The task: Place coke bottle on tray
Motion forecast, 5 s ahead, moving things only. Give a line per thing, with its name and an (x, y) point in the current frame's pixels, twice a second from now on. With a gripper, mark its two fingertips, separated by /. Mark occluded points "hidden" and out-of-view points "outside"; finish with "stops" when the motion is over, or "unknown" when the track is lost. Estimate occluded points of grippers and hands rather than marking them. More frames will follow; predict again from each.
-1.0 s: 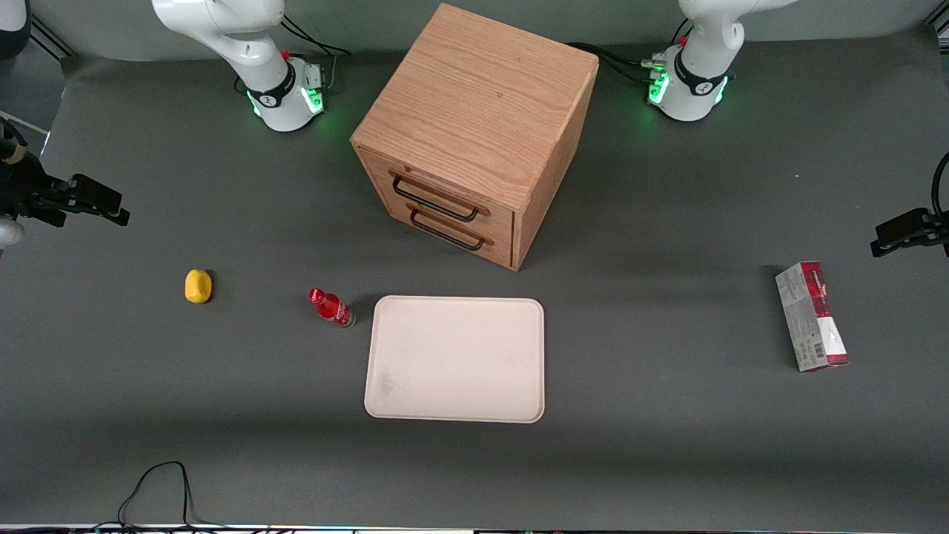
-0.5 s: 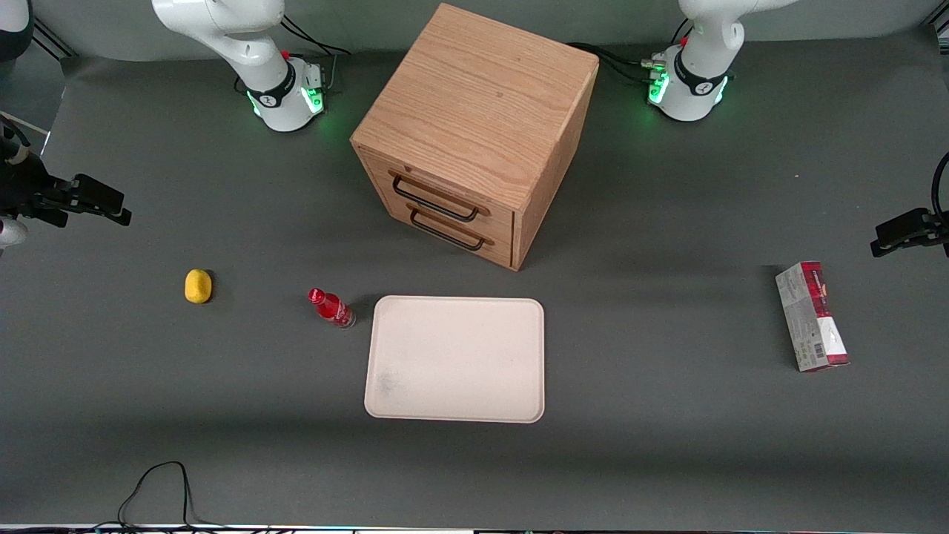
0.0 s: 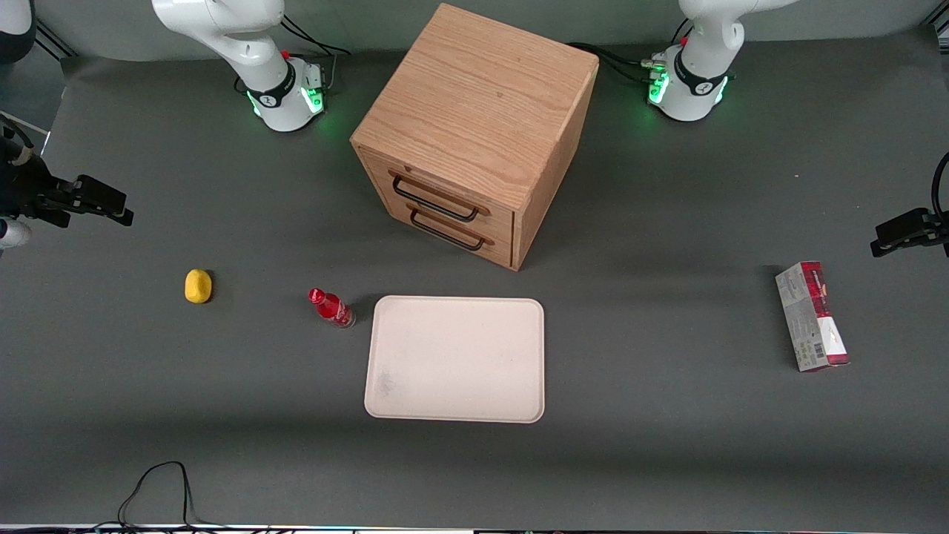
red coke bottle: (332, 309) (332, 309) (332, 309) (332, 309) (332, 309) (332, 309) (332, 309) (332, 311) (311, 302) (277, 272) (304, 288)
gripper: (72, 223)/(130, 221) (122, 241)/(180, 235) (207, 270)/(264, 262) (232, 274)/(288, 266) (266, 293)/(315, 286) (294, 305)/(338, 298) (301, 303)/(340, 298) (314, 304)/(328, 302) (290, 296)/(306, 294) (245, 258)/(264, 255) (281, 276)/(300, 274)

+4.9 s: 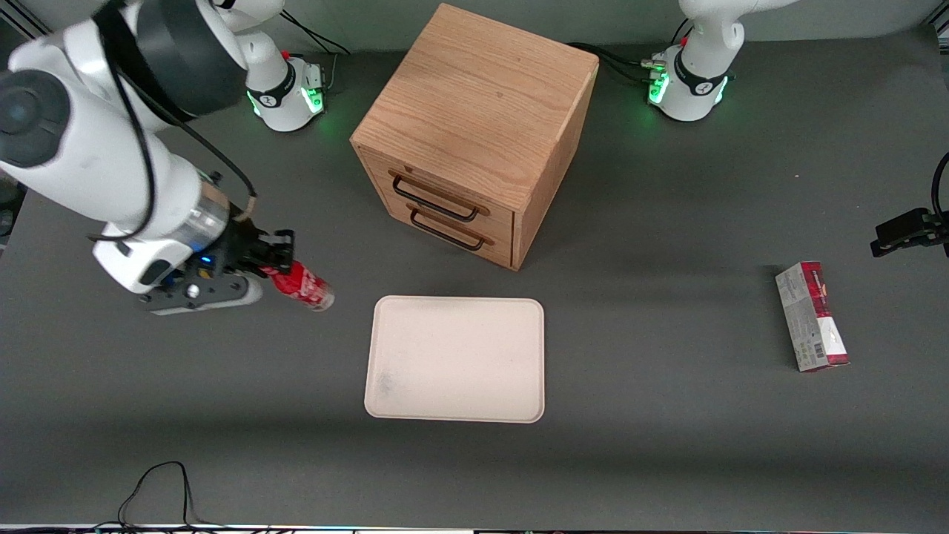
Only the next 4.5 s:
red coke bottle: (300, 283) (328, 312) (356, 340) (385, 369) stops
gripper: (267, 271)/(287, 268) (334, 292)/(353, 291) (355, 340)/(372, 339) (367, 363)/(383, 362) (366, 367)/(389, 367) (341, 356)/(390, 354) (250, 280)/(309, 278) (135, 244)/(193, 240) (99, 221)/(153, 218) (86, 225)/(140, 224)

